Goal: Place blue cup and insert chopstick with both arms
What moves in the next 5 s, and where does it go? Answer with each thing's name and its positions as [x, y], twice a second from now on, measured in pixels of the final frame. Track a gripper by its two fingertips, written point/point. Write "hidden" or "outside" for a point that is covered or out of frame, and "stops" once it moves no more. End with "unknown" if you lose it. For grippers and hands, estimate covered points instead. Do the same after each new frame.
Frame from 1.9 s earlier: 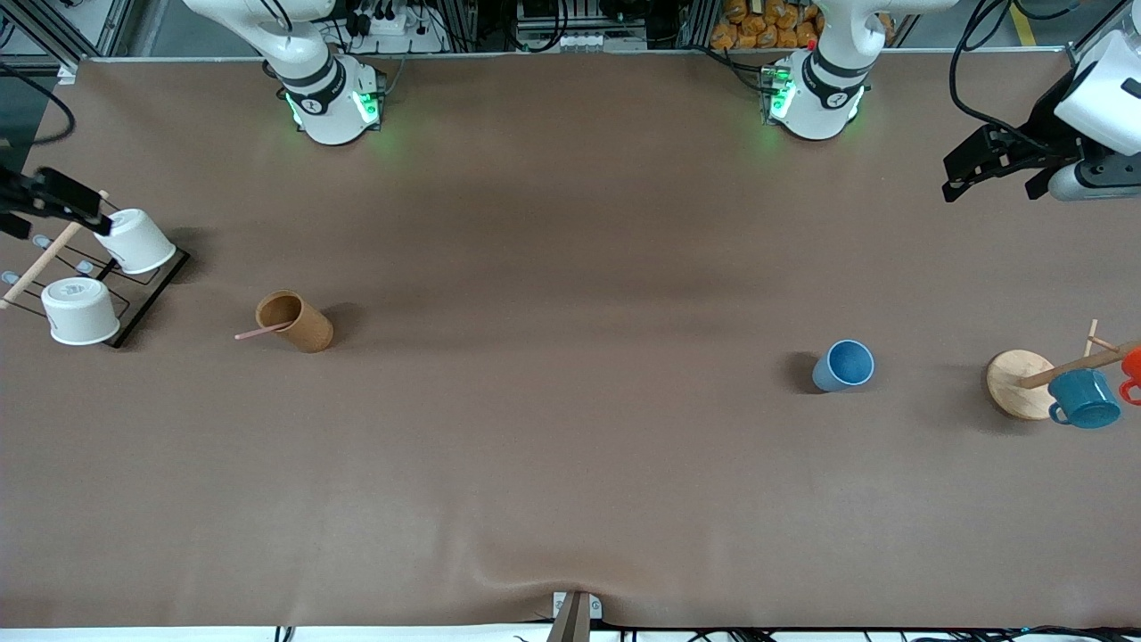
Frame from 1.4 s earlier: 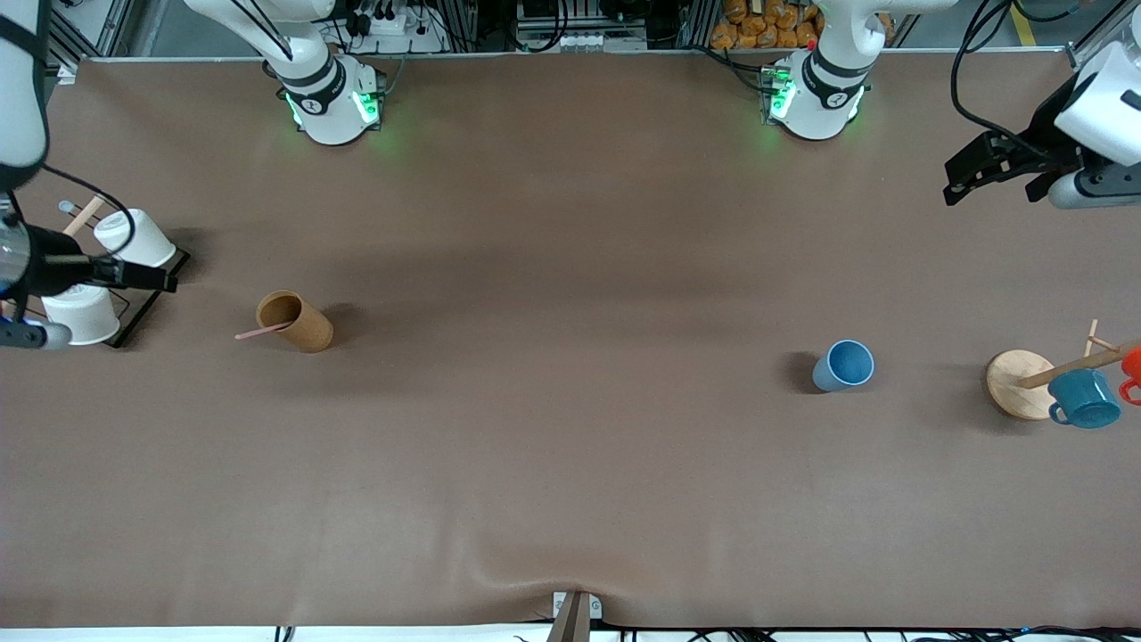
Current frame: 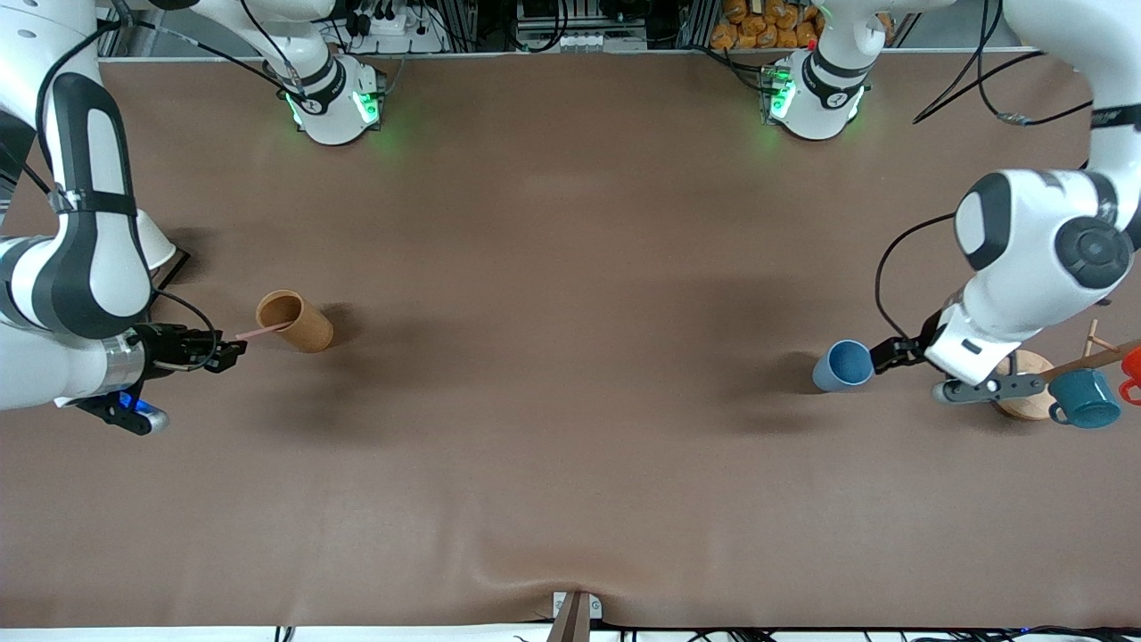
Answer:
blue cup: [843, 366] [843, 366] [843, 366] [843, 365] [805, 357] [730, 333] [618, 286] [573, 278] [560, 282] stops
pink chopstick: [273, 328] [273, 328] [273, 328] [276, 328] [278, 317] [270, 303] [252, 298] [286, 295] [323, 301] [360, 309] [416, 310]
robot's left gripper: [878, 371]/[934, 365] [864, 380]/[915, 374] [852, 371]/[902, 366] [843, 365]/[869, 364] [826, 362]/[828, 362] [759, 338]/[762, 338] [634, 282]/[636, 282] [588, 270]/[590, 270] [575, 275]/[577, 274] [567, 281]/[588, 280] [590, 305]/[645, 297]
robot's right gripper: [219, 336]/[242, 346] [230, 342]/[247, 349] [237, 339]/[252, 345] [243, 334]/[248, 336] [245, 324]/[249, 326] [236, 304]/[241, 306] [202, 287]/[208, 288] [242, 281]/[248, 282] [284, 286]/[290, 288] [319, 291]/[324, 294] [385, 291]/[389, 294]

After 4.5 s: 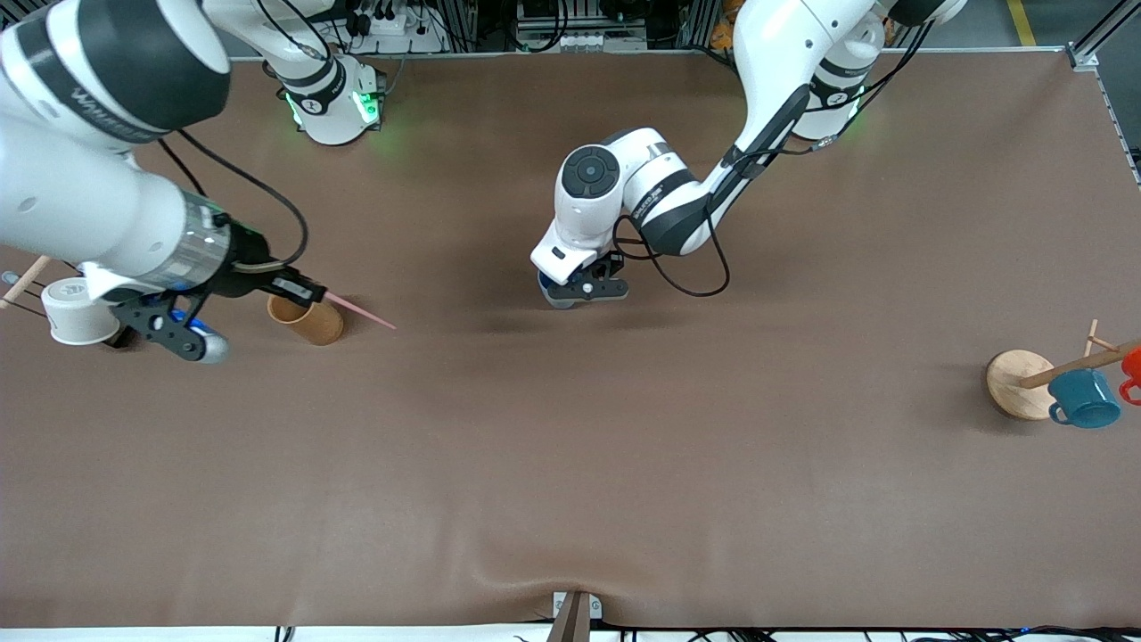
pink chopstick: [357, 309] [413, 310] [487, 287] [544, 272] [557, 276] [549, 284] stops
robot's left gripper: [568, 281]/[587, 280] [586, 304]/[640, 296] [663, 317]/[723, 305] [743, 310]/[809, 300] [884, 273]/[957, 269] [954, 236]/[1031, 233] [958, 215]/[1035, 212] [952, 215]/[1029, 213] [949, 216]/[1025, 214] [943, 217]/[1019, 216] [938, 217]/[1015, 217]
robot's right gripper: [315, 291]/[321, 294] [380, 291]/[385, 295] [462, 267]/[466, 271] [524, 242]/[529, 245] [534, 248]/[546, 258] [455, 251]/[494, 292] [327, 264]/[374, 301] [181, 280]/[242, 295] [70, 244]/[139, 248] [56, 209]/[129, 212] [54, 222]/[127, 226]

